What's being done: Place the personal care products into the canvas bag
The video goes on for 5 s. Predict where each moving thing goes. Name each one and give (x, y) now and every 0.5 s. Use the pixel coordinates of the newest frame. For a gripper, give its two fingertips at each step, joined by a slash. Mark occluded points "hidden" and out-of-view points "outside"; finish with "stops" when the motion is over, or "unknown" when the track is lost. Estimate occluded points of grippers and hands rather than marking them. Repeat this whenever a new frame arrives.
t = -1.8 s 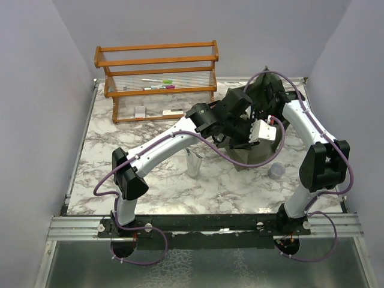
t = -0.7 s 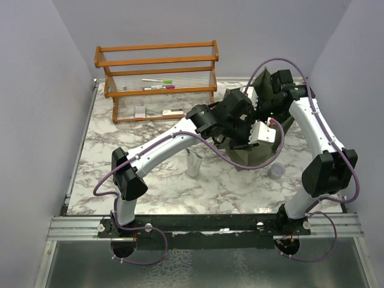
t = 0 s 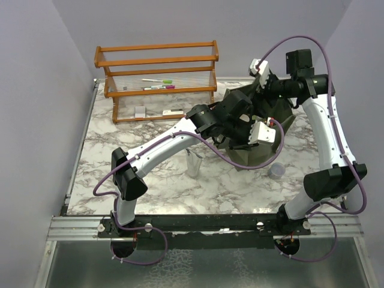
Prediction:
silver squeeze tube: (194, 163) (194, 163) (194, 163) (194, 163) (194, 163) (195, 162) (197, 155) (200, 130) (217, 98) (244, 93) (259, 102)
robot's left gripper: (253, 147)/(252, 150) (258, 134)/(255, 150) (226, 126)/(222, 150) (192, 137)/(190, 157) (196, 145)/(193, 161) (197, 152)/(196, 160) (198, 156)/(198, 156) (198, 127)/(198, 128) (206, 89)/(206, 89) (241, 80)/(241, 81) (256, 93)/(256, 94)
robot's right gripper: (247, 111)/(257, 91) (251, 97)/(266, 76) (257, 96)/(274, 76) (260, 95)/(278, 76) (259, 97)/(277, 78) (258, 99)/(275, 80) (261, 100)/(279, 82) (273, 100)/(294, 85) (279, 106)/(299, 93) (287, 111)/(305, 103) (288, 114)/(304, 107)

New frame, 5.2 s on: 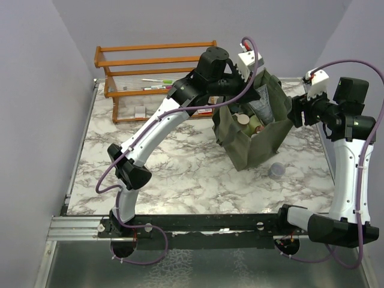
silver squeeze tube: (262, 106) (264, 108) (266, 111) (269, 116) hidden hidden hidden hidden hidden hidden hidden
robot's left gripper: (259, 95)/(260, 96) (264, 99)/(264, 99) (268, 104)/(268, 104) (272, 115)/(273, 115) (275, 123)/(275, 123) (275, 131)/(275, 132) (276, 134)/(276, 135) (277, 135)/(279, 141) (275, 131)/(279, 141) (274, 125)/(278, 138) (268, 112)/(274, 128)
robot's right gripper: (289, 115)/(304, 108) (291, 121)/(302, 115) (292, 119)/(295, 116) (293, 118)/(294, 117) stops

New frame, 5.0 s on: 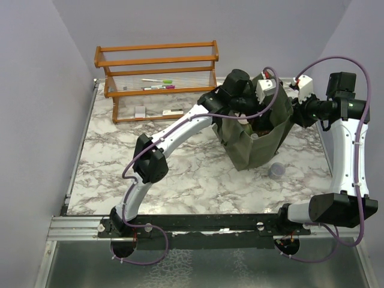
robot's left gripper: (268, 112)/(274, 128) (253, 88)/(261, 107) (201, 63)/(216, 81) (148, 71)/(170, 81) (129, 79)/(153, 89) (121, 85)/(146, 95) (118, 87)/(143, 94) (121, 89)/(145, 96) (111, 88)/(138, 95) (108, 95)/(135, 100) (104, 97)/(132, 102)
robot's right gripper: (291, 120)/(292, 119) (289, 121)/(294, 117) (286, 112)/(302, 101) (277, 96)/(293, 85) (257, 80)/(276, 67) (266, 81)/(290, 71) (268, 86)/(292, 76) (275, 83)/(303, 72) (280, 90)/(308, 78) (283, 97)/(312, 85) (285, 98)/(315, 87)

